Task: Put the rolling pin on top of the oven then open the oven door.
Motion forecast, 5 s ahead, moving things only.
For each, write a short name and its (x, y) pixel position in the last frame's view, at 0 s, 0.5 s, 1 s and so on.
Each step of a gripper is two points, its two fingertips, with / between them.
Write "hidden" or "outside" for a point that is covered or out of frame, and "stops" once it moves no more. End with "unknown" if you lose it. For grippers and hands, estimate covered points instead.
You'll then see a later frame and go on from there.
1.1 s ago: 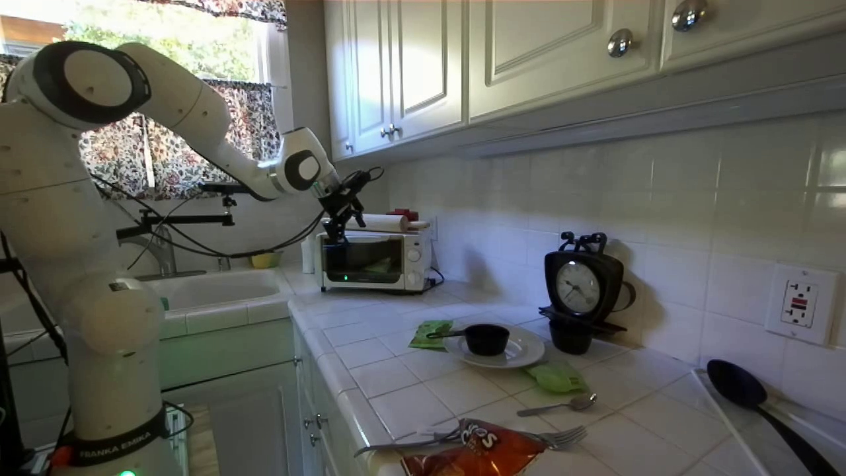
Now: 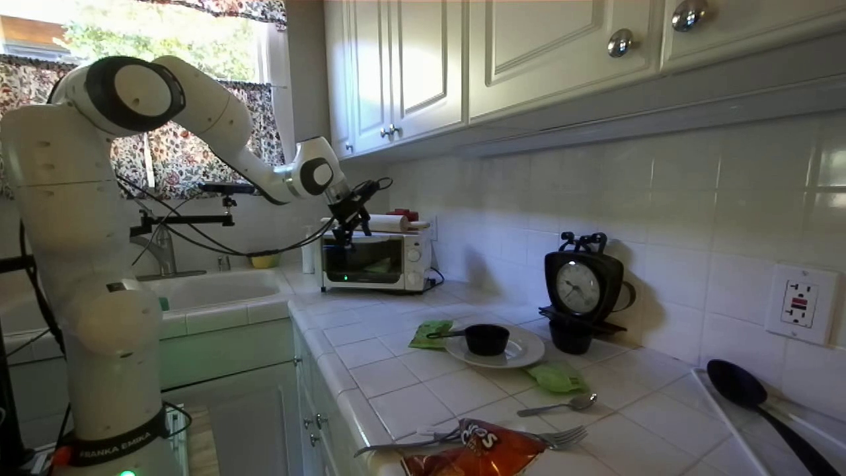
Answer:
gripper: (369, 236)/(355, 252) (374, 238)/(359, 253) (377, 245)/(359, 259) (381, 260)/(358, 271) (381, 272)/(356, 281) (361, 261)/(341, 272) (349, 237)/(336, 252) (351, 229)/(340, 245) (358, 235)/(347, 251) (365, 235)/(354, 251) (367, 243)/(353, 257)

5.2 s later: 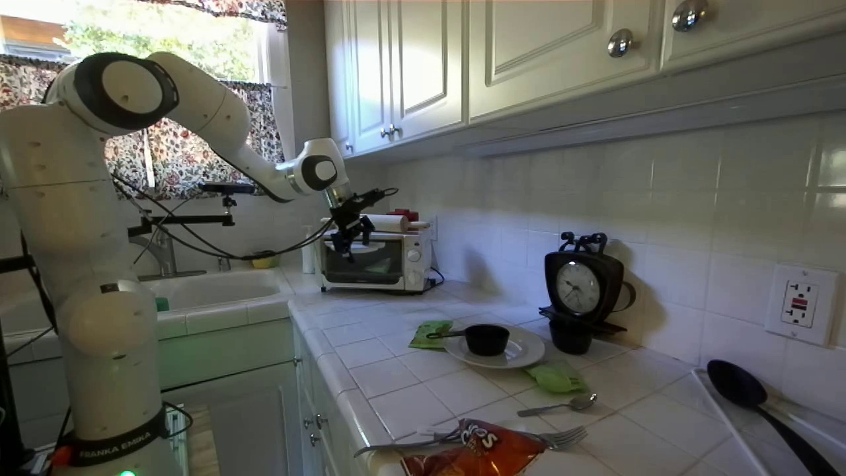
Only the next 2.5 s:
glass toaster oven door: (361, 263) (357, 273) (353, 283) (352, 293) stops
gripper: (370, 249)/(353, 262) (372, 263)/(350, 272) (369, 279)/(343, 285) (369, 294)/(341, 297) (384, 281)/(355, 285) (398, 268)/(365, 271)

